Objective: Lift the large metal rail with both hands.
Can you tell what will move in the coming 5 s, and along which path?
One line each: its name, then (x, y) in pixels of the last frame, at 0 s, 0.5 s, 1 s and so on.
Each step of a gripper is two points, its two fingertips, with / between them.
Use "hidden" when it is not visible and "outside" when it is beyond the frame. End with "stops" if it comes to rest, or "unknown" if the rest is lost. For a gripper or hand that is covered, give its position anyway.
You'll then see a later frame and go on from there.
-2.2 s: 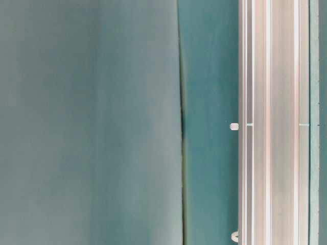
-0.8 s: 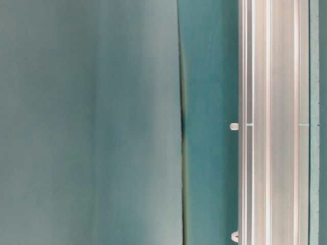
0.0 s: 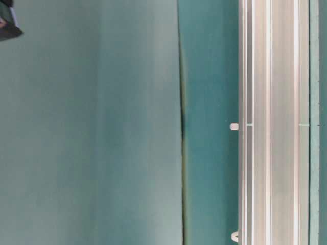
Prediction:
large aluminium rail: (274, 125) (274, 125) (274, 125) (274, 125) (274, 125) (274, 125) (274, 125) (232, 128) (161, 134) (91, 140) (21, 138)

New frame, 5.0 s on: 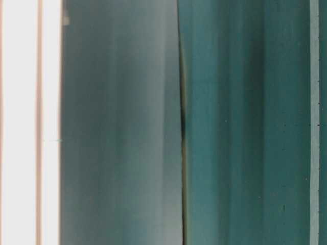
large aluminium rail: (21, 138) hidden hidden hidden hidden (25, 139) (137, 143) (201, 134) (238, 125) (259, 125) (274, 127)
right gripper: outside outside outside outside outside outside (150, 2)/(142, 10) (214, 1)/(203, 8) (255, 0)/(242, 4) (277, 0)/(264, 2) (293, 0)/(281, 3)

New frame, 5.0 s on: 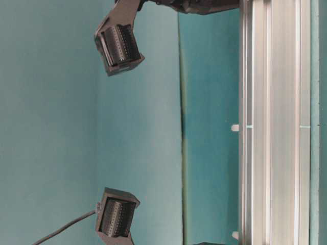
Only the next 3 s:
right gripper: (294, 0)/(281, 3) (294, 0)/(281, 3) (294, 0)/(281, 3) (295, 0)/(273, 10) (294, 0)/(264, 14) (259, 2)/(231, 18) (167, 2)/(157, 19)

